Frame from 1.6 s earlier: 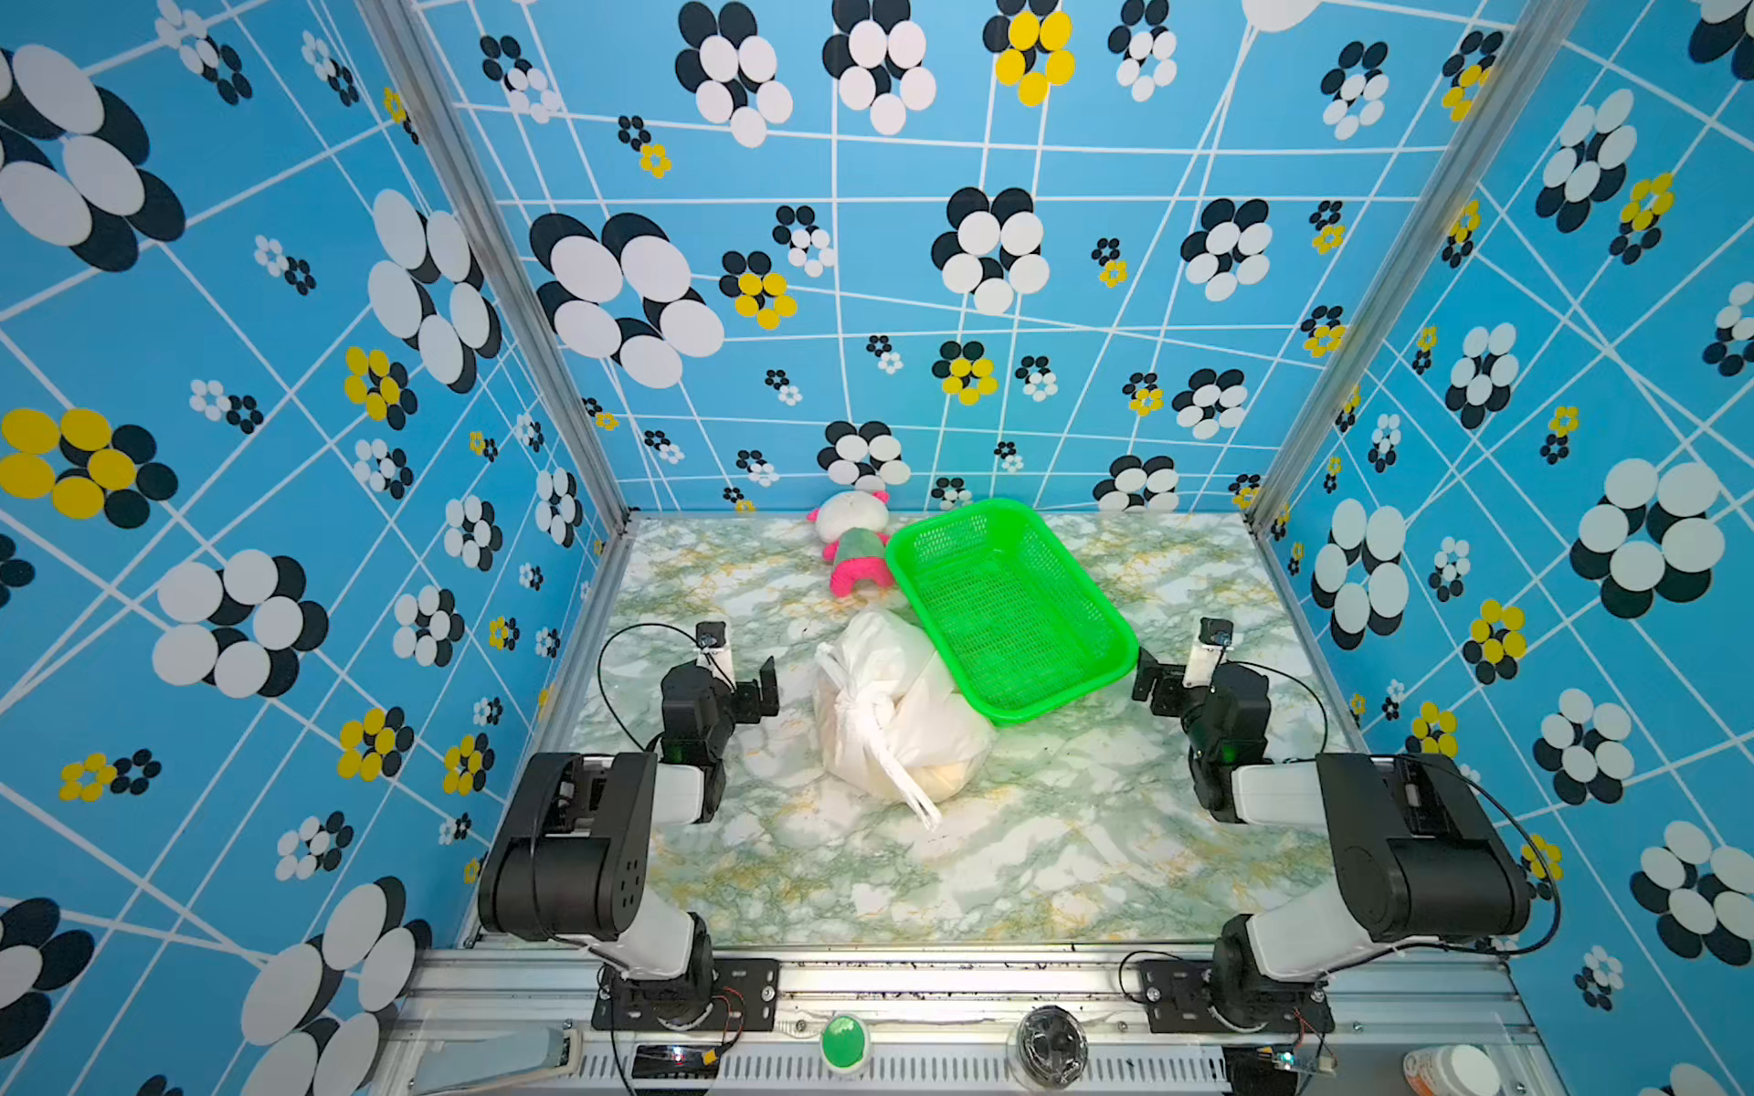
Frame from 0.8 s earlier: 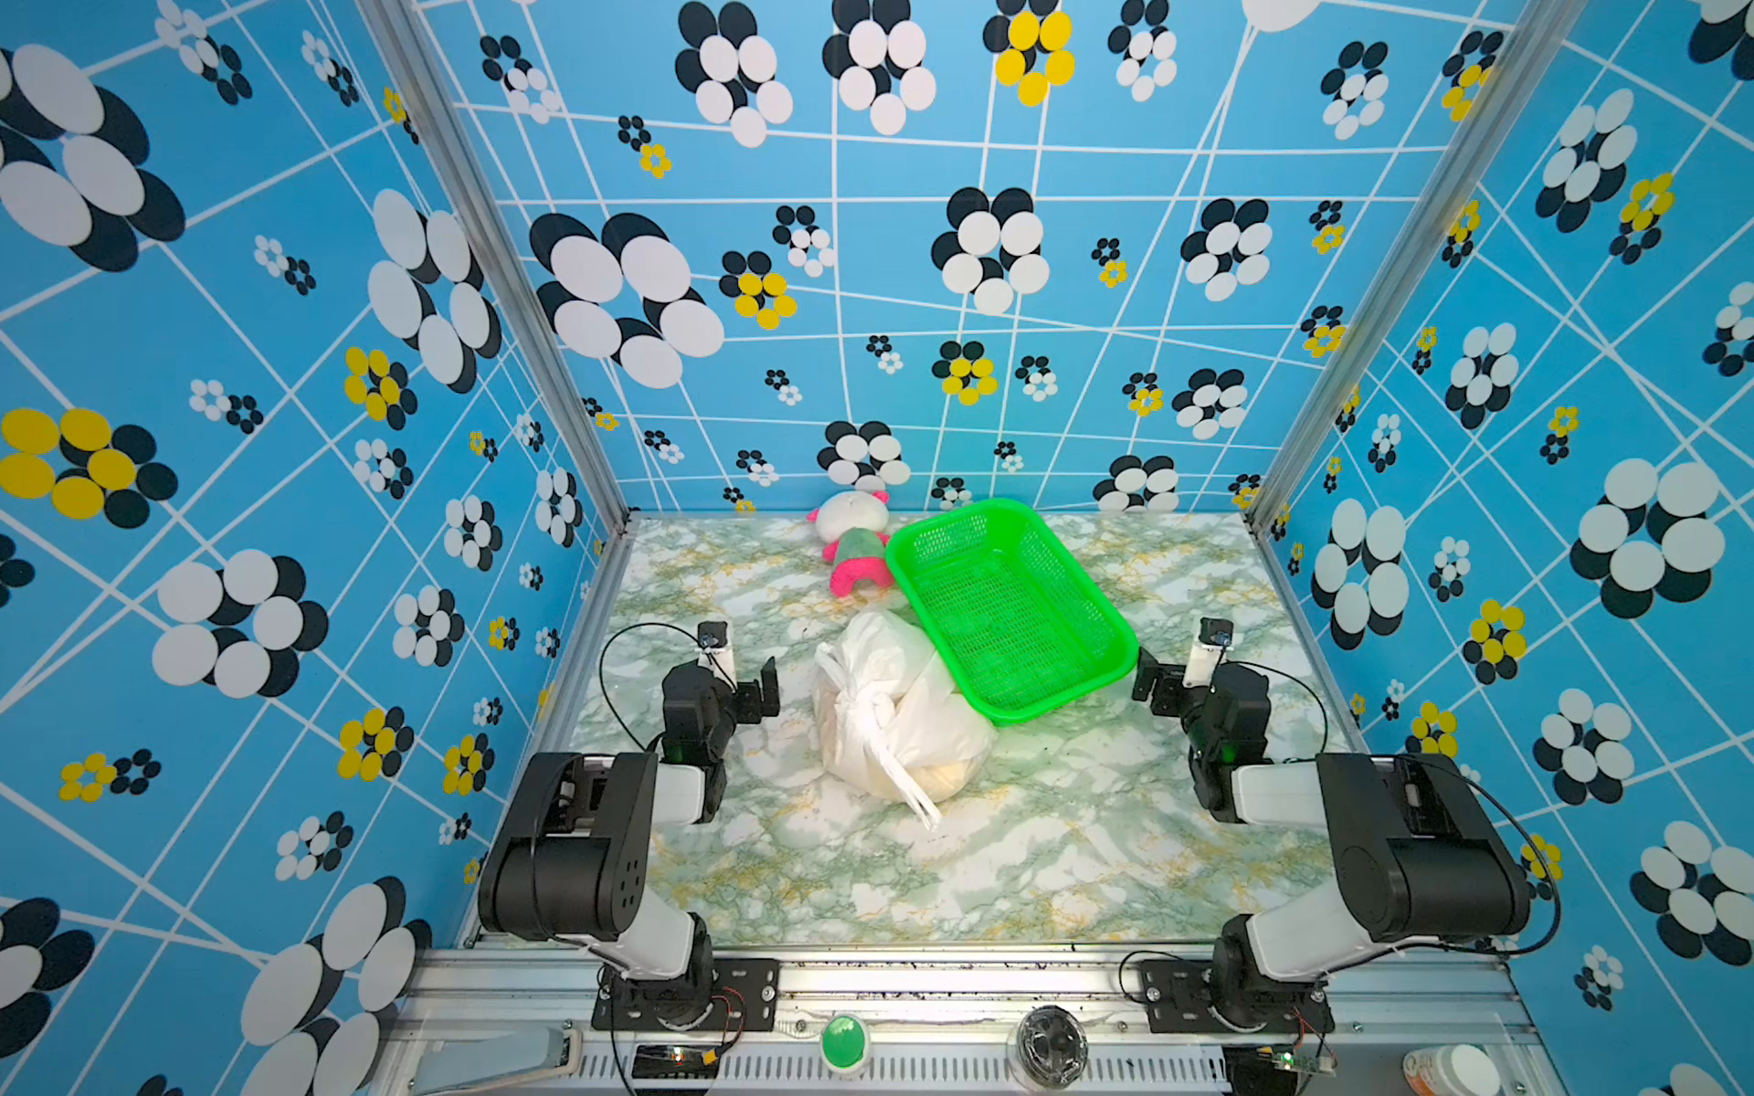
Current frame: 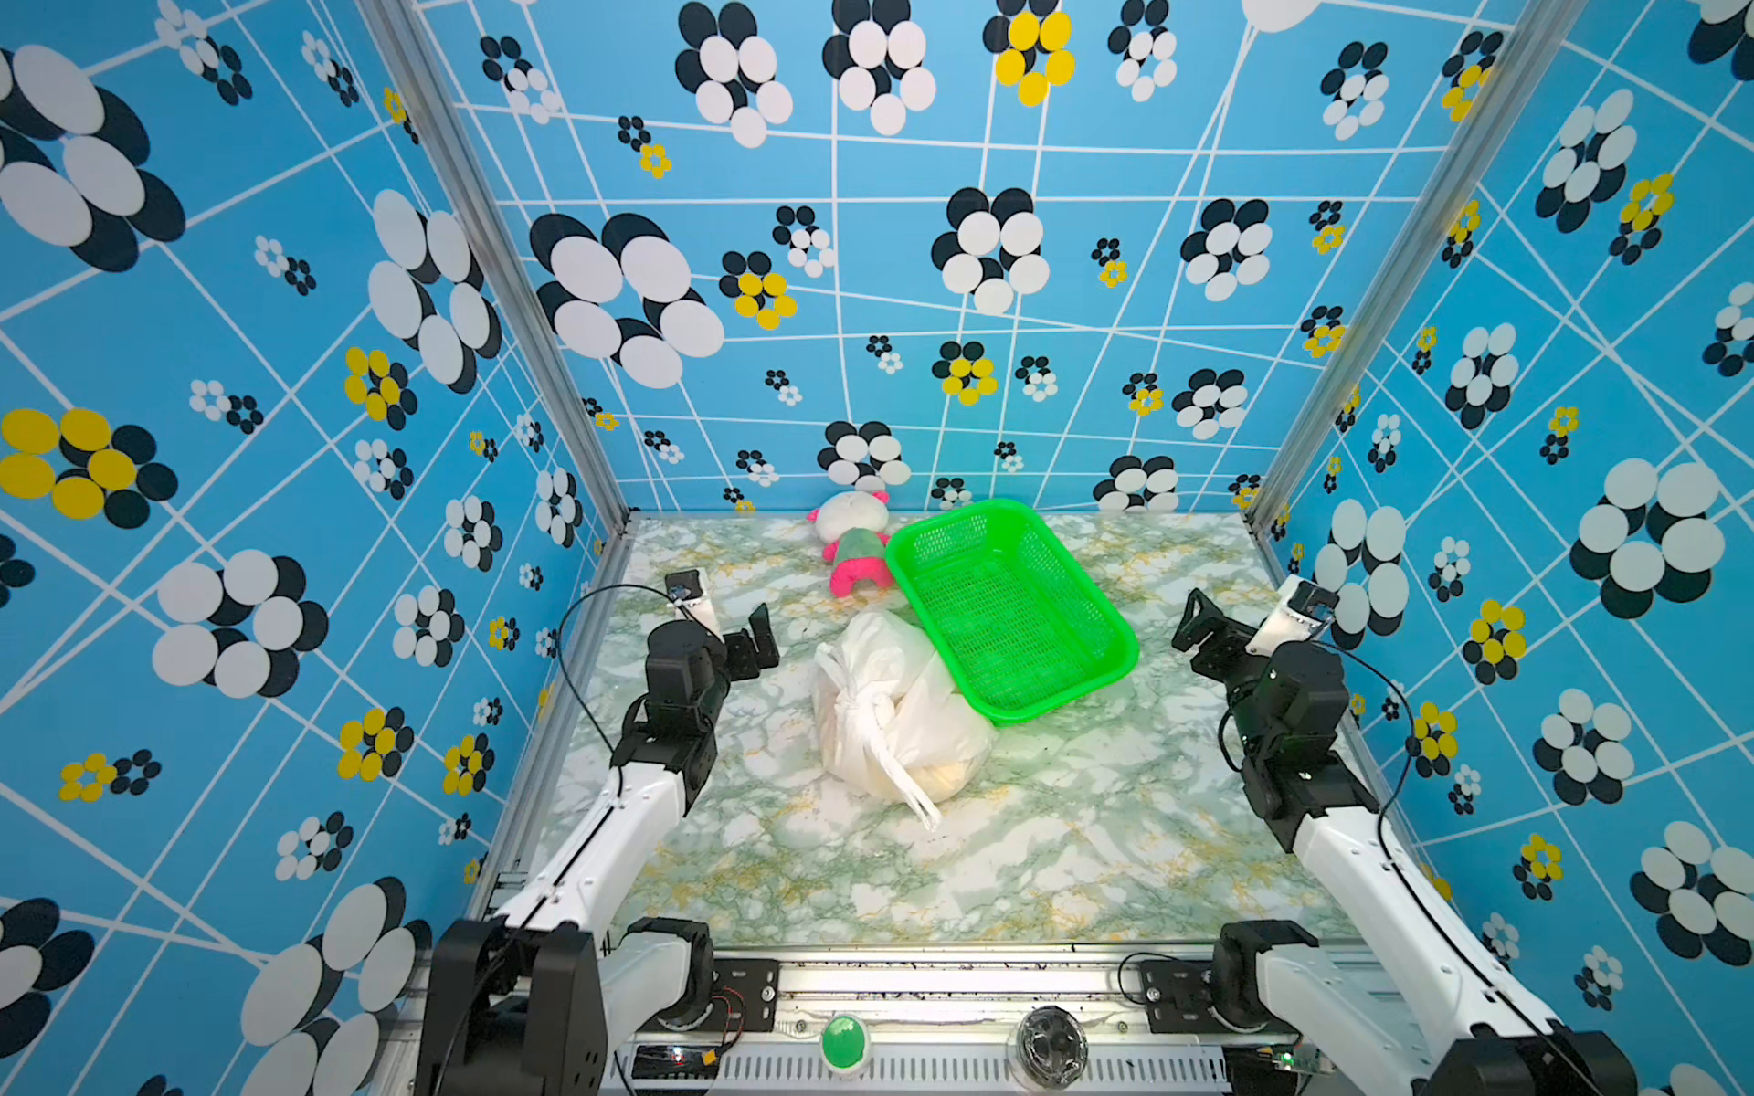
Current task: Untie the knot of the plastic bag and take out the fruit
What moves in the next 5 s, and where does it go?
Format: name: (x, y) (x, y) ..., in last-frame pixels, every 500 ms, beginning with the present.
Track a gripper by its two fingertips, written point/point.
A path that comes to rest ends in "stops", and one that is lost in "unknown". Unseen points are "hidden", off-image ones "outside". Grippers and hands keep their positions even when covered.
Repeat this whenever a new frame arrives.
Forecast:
robot's left gripper: (694, 616)/(762, 607) (716, 683)/(756, 648) (753, 677)/(812, 659) (760, 683)/(812, 665) (760, 688)/(813, 667) (761, 687)/(813, 664) (786, 693)/(832, 671) (828, 688)/(870, 668) (821, 685)/(864, 665) (819, 684)/(862, 664) (831, 692)/(871, 673)
robot's right gripper: (1194, 594)/(1261, 621) (1160, 560)/(1197, 605) (1066, 651)/(1119, 688) (900, 687)/(950, 668) (896, 750)/(940, 711) (907, 733)/(915, 726) (932, 743)/(933, 742) (907, 758)/(953, 711) (879, 777)/(925, 722) (903, 749)/(904, 748) (905, 766)/(905, 765)

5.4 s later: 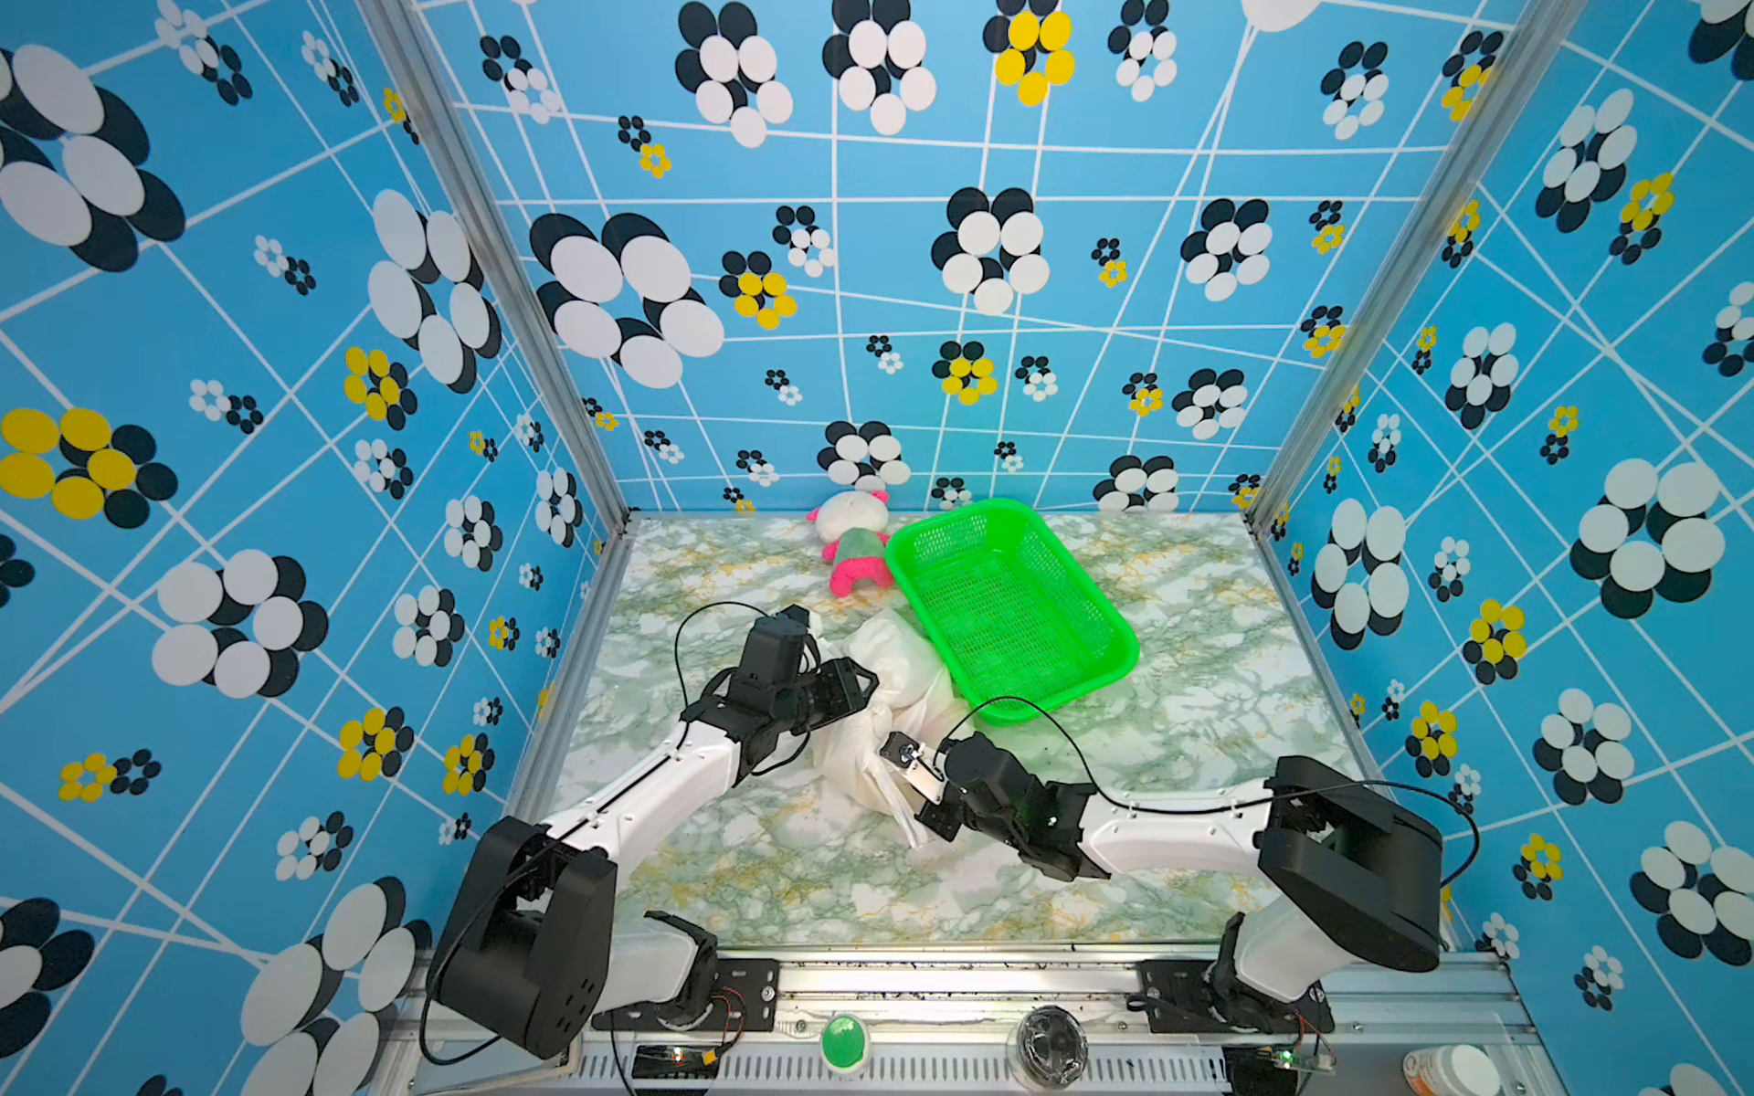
white plastic bag of fruit: (893, 715) (893, 715) (893, 715) (892, 717) (885, 733) (880, 743) stops
robot's left gripper: (851, 687)/(876, 676) (859, 683)/(896, 677) (858, 675)/(886, 673) (876, 678)/(876, 678) (811, 667)/(811, 667) (774, 675)/(774, 675) (779, 682)/(780, 682) (758, 685)/(758, 685) (809, 669)/(809, 669) stops
robot's right gripper: (901, 769)/(902, 768) (902, 766)/(903, 765) (901, 761)/(902, 760) (901, 755)/(902, 755) (935, 732)/(936, 731) (962, 711)/(963, 710) (977, 711)/(977, 710) (1011, 706)/(1012, 706) (959, 716)/(1001, 682) (942, 764)/(970, 726) (928, 748)/(928, 748)

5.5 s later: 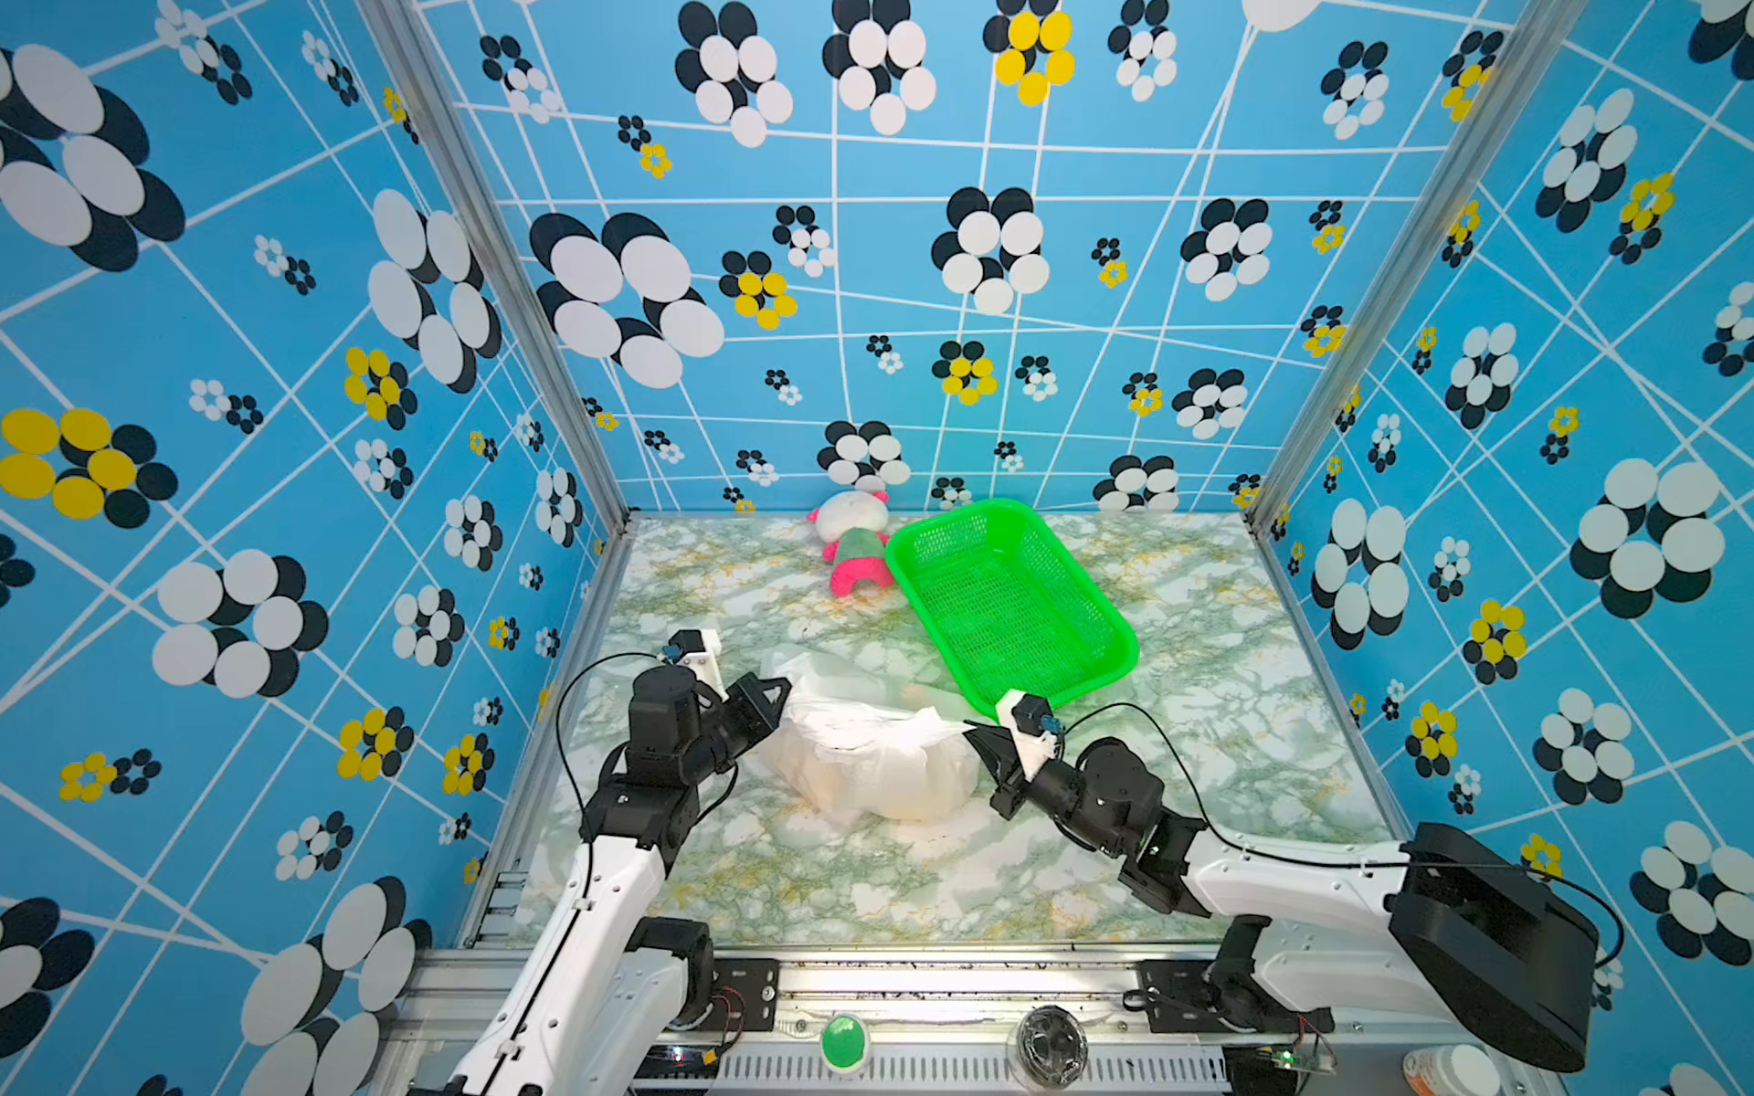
white plastic bag of fruit: (872, 751) (865, 747) (862, 743) (863, 743) (861, 745) (871, 741) (874, 738) (871, 735) (858, 729) (828, 715) (844, 735)
robot's left gripper: (783, 681)/(784, 681) (775, 696)/(775, 696) (746, 678)/(747, 677) (735, 704)/(775, 667) (805, 734)/(822, 719) (769, 710)/(771, 709) (746, 704)/(770, 681) (745, 670)/(805, 650) (765, 674)/(789, 668) (691, 686)/(695, 684) (725, 620)/(791, 619)
robot's right gripper: (965, 726)/(966, 725) (989, 723)/(989, 723) (957, 744)/(989, 713) (930, 721)/(973, 684) (931, 725)/(938, 719) (979, 707)/(980, 706) (975, 716)/(1018, 693) (926, 698)/(984, 672) (885, 653)/(886, 653) (801, 585)/(802, 585) (843, 654)/(887, 621)

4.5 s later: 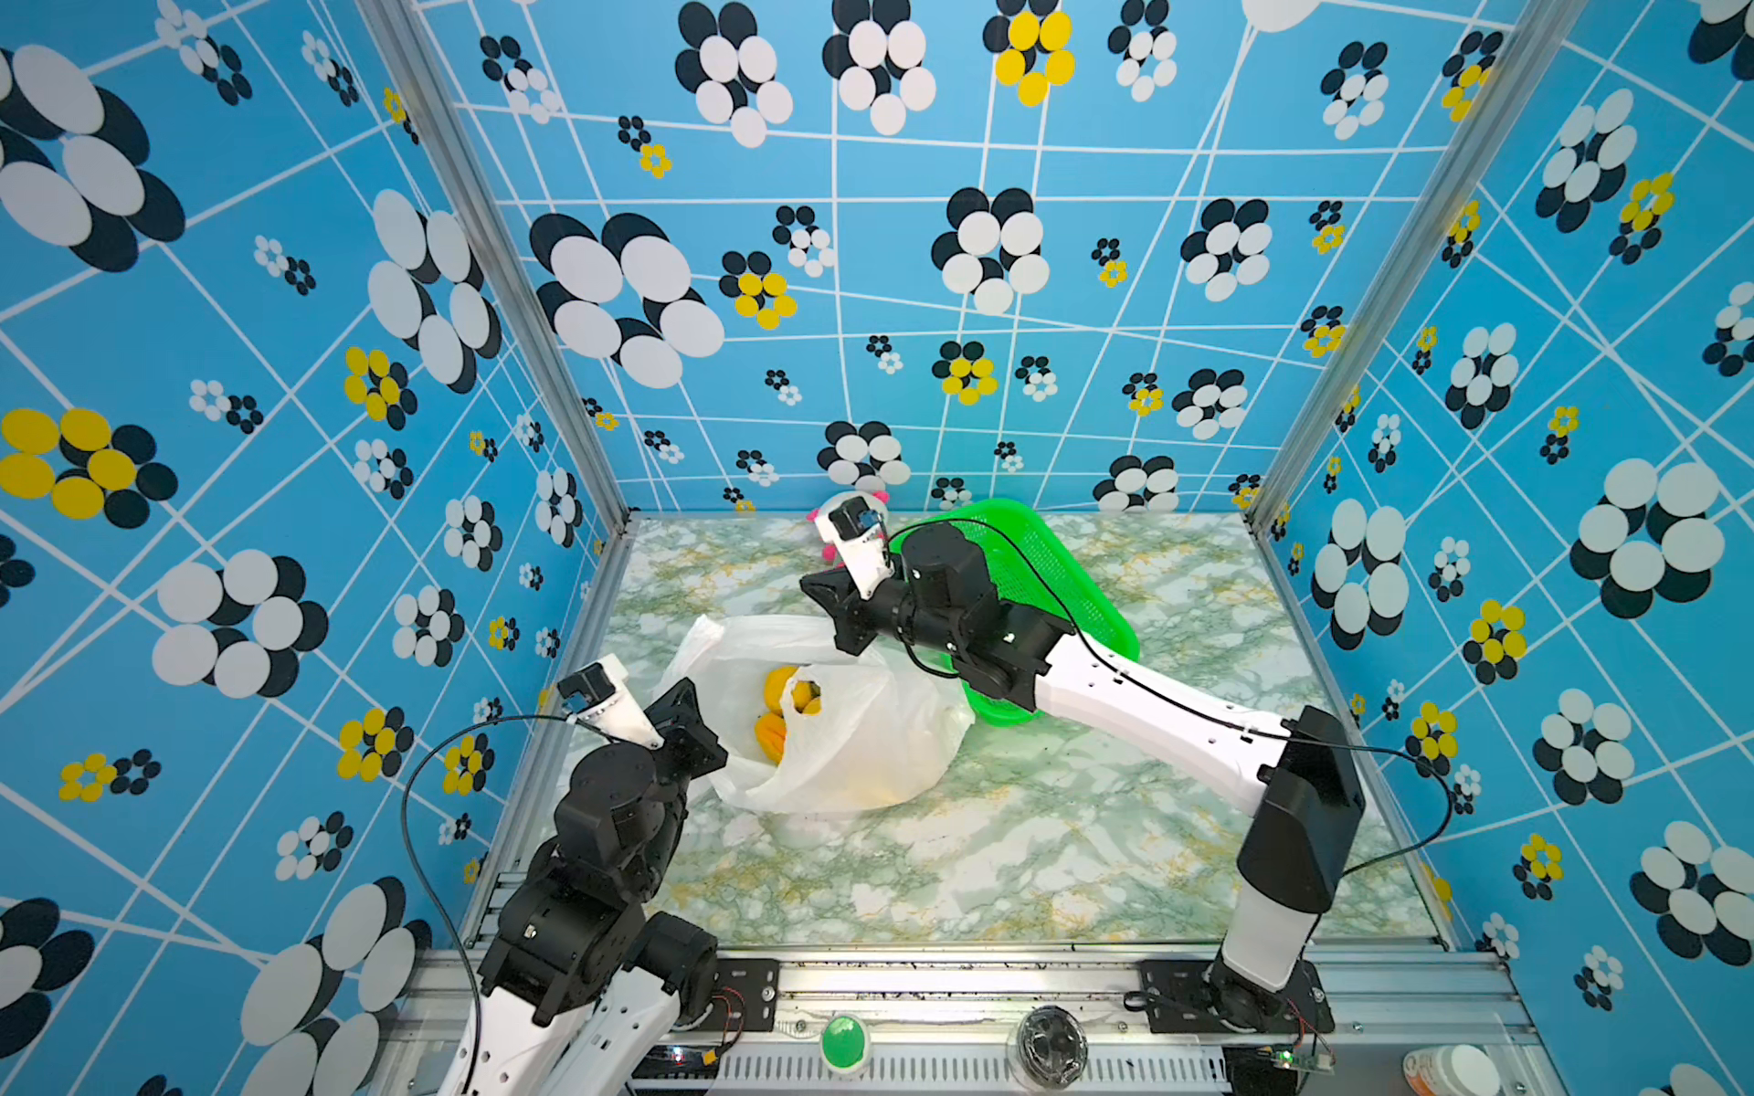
robot's left gripper: (691, 686)/(695, 684) (725, 620)/(791, 619) (794, 616)/(856, 651) (826, 650)/(877, 707) (802, 617)/(853, 667) (753, 588)/(753, 588) (741, 614)/(741, 614) (823, 638)/(824, 638) (804, 652)/(804, 652) stops
robot's right gripper: (802, 585)/(802, 585) (843, 654)/(886, 621) (931, 739)/(986, 725) (894, 747)/(958, 737) (913, 734)/(913, 734) (883, 686)/(884, 686) (853, 609)/(877, 599) (852, 744)/(884, 707) (915, 705)/(930, 694) (873, 776)/(919, 719) (852, 708)/(912, 670)

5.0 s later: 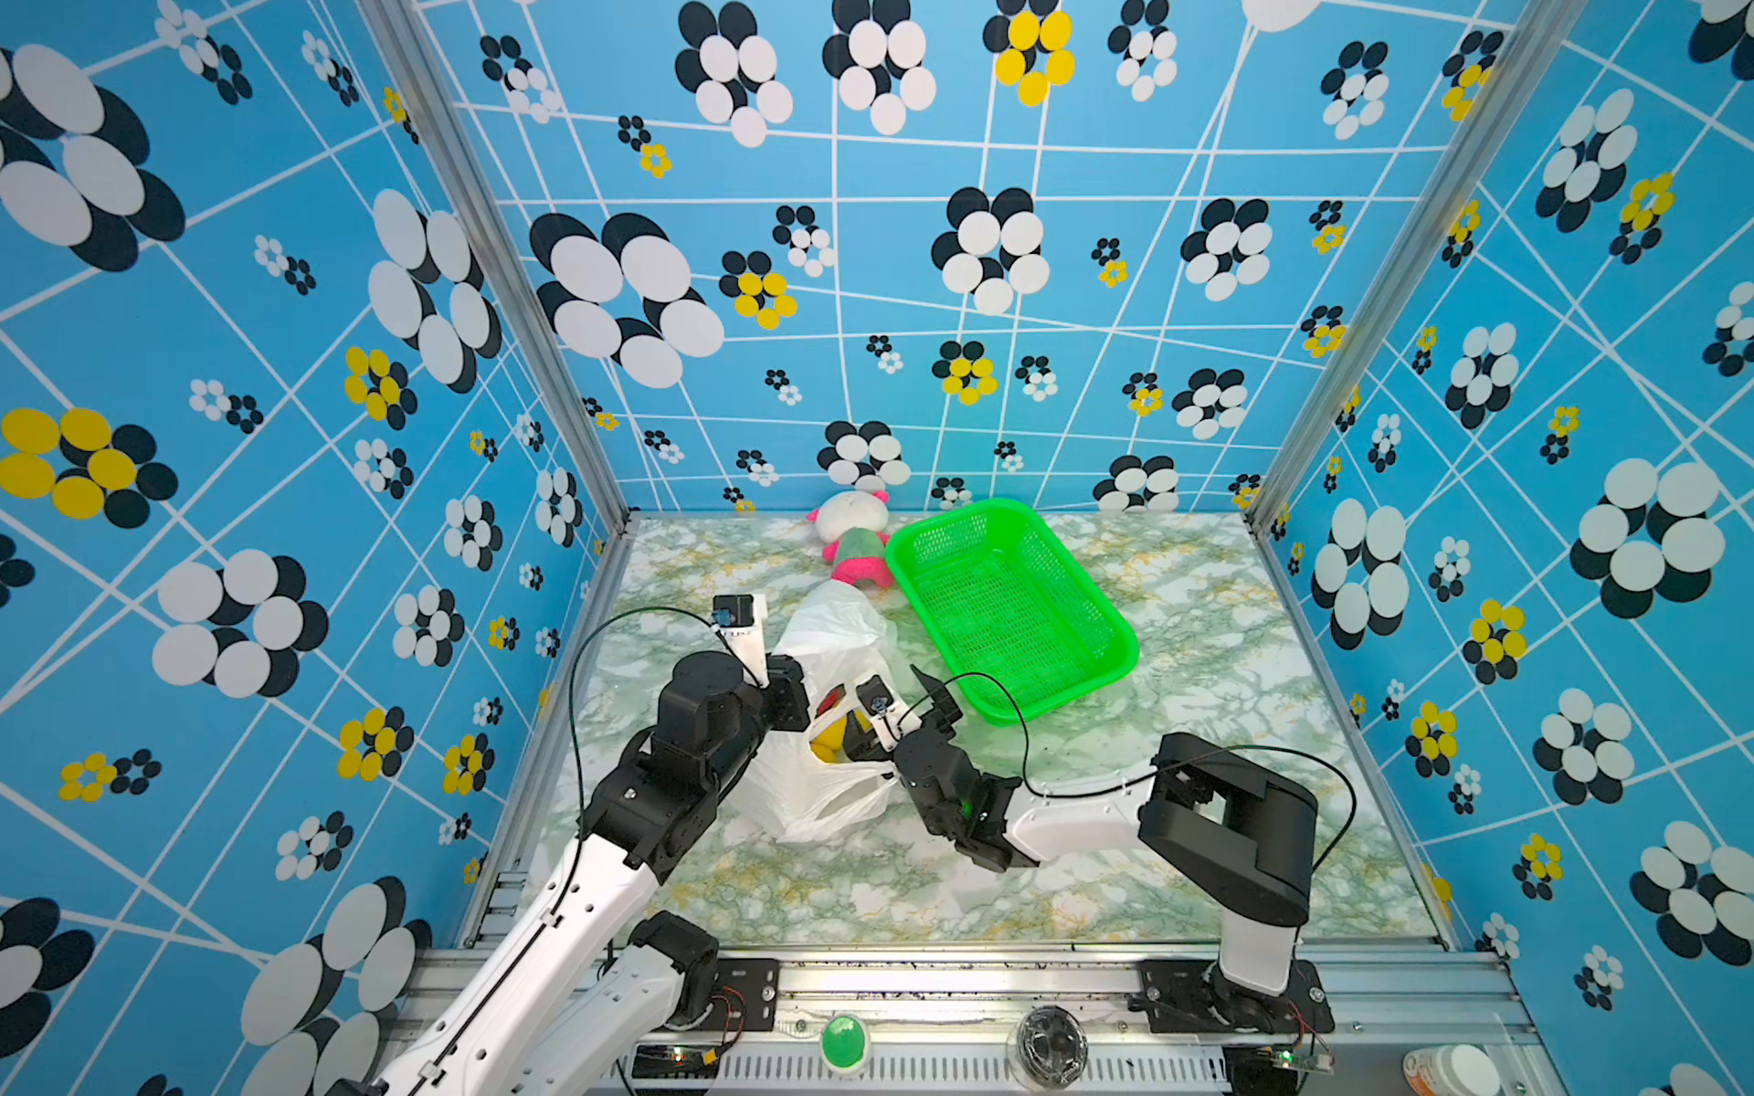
robot's right gripper: (852, 708)/(912, 670) (923, 711)/(978, 687) (884, 794)/(939, 739) (850, 740)/(918, 700) (970, 641)/(1009, 635) (949, 648)/(1012, 640) (992, 735)/(1052, 717) (861, 814)/(910, 782) (767, 860)/(768, 859) (728, 980)/(739, 944) (805, 956)/(839, 869)

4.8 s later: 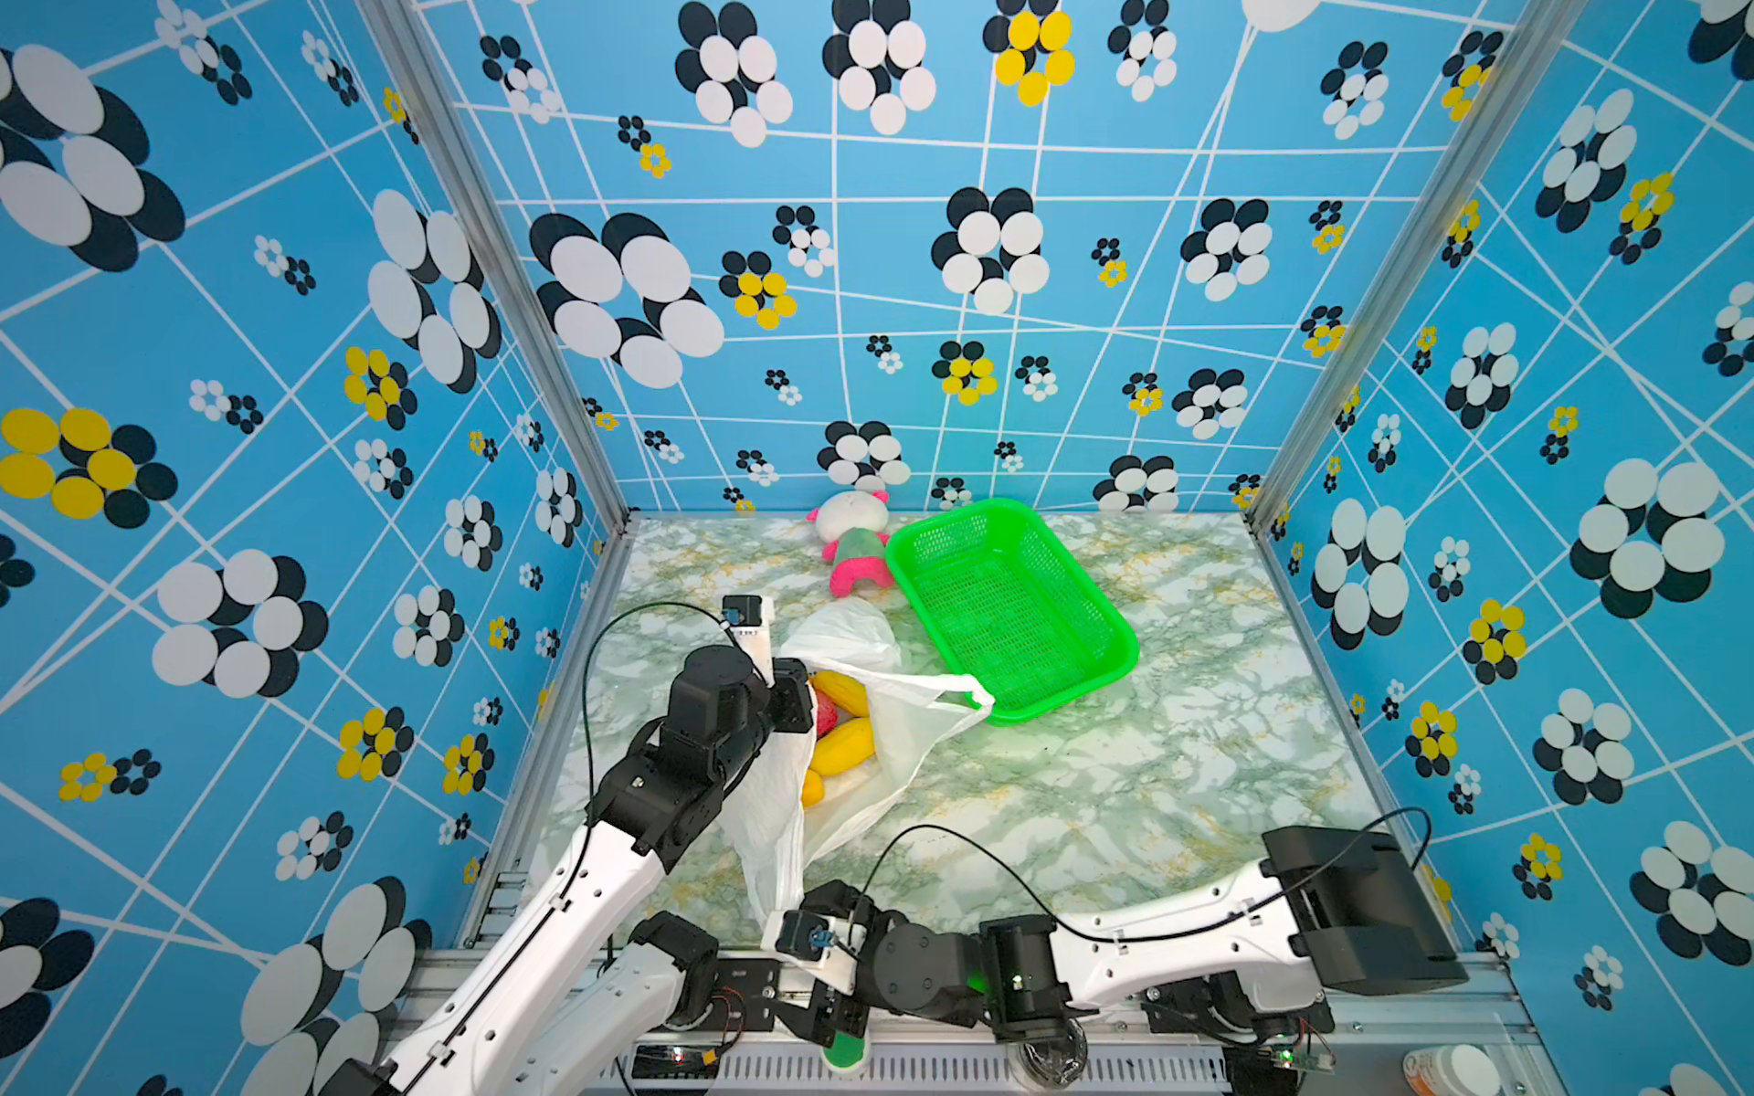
white plastic bag of fruit: (839, 743) (839, 743) (837, 741) (836, 738) (836, 733) (834, 716) stops
robot's right gripper: (756, 996)/(783, 907) (895, 804)/(906, 792) (811, 783)/(837, 766) (822, 812)/(883, 777) (759, 807)/(820, 768) (765, 778)/(807, 756) (772, 762)/(789, 752) (755, 787)/(804, 744) (741, 755)/(794, 716) (744, 764)/(767, 743) (761, 773)/(777, 756)

